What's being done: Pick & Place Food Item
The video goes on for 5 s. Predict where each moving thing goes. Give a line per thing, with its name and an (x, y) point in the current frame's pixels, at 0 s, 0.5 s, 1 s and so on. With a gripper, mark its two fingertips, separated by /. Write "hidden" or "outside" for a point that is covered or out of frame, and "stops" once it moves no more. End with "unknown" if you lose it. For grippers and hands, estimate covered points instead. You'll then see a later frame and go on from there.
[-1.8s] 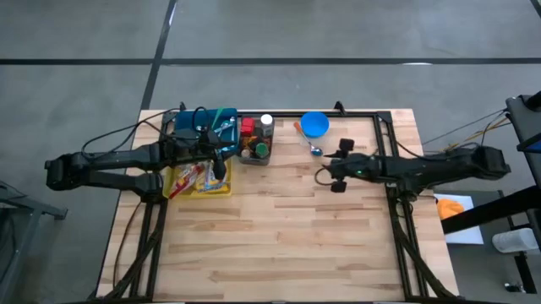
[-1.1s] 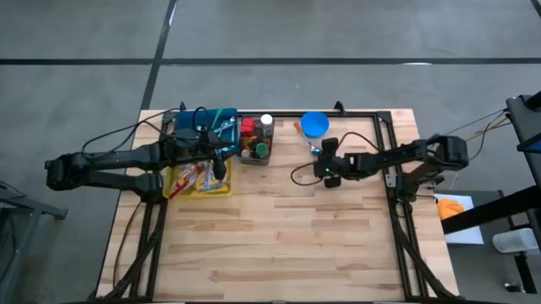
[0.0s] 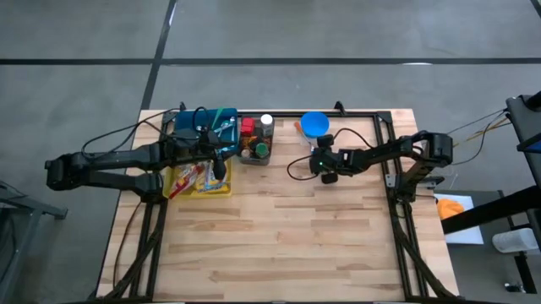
orange-handled metal spoon: (309, 140) (308, 140) (302, 138) (284, 139) (269, 134) (243, 130) (223, 130) stops
robot's right gripper: (317, 157)/(316, 154) (316, 155)/(316, 154) (312, 155)/(312, 154) (298, 154)/(298, 154) (280, 148)/(280, 148) (255, 145)/(255, 145) (233, 145)/(233, 145) (229, 140)/(229, 140) (232, 140)/(232, 140) (231, 141)/(231, 141) (230, 144)/(231, 138)

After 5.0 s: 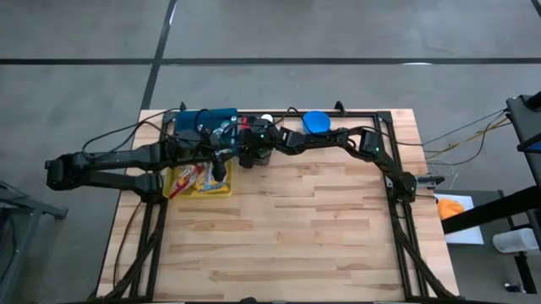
robot's left gripper: (236, 146)/(238, 153) (236, 146)/(238, 153) (236, 146)/(238, 153) (236, 146)/(238, 153) (235, 147)/(238, 154) (235, 148)/(237, 155) (235, 148)/(237, 155) (235, 148)/(237, 155) (234, 149)/(237, 156) (234, 150)/(236, 157) (229, 155)/(231, 162)
robot's right gripper: (230, 144)/(231, 138) (229, 144)/(231, 138) (227, 142)/(228, 136) (235, 140)/(236, 134) (264, 143)/(264, 143) (298, 161)/(298, 161) (326, 164)/(326, 164) (335, 167)/(335, 167) (341, 170)/(341, 170) stops

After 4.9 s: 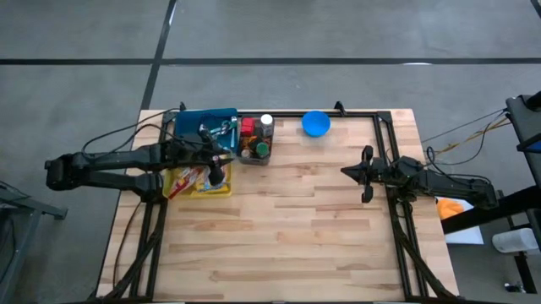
robot's left gripper: (232, 152)/(234, 159) (221, 151)/(225, 157) (220, 158)/(222, 165) (213, 169)/(214, 177) stops

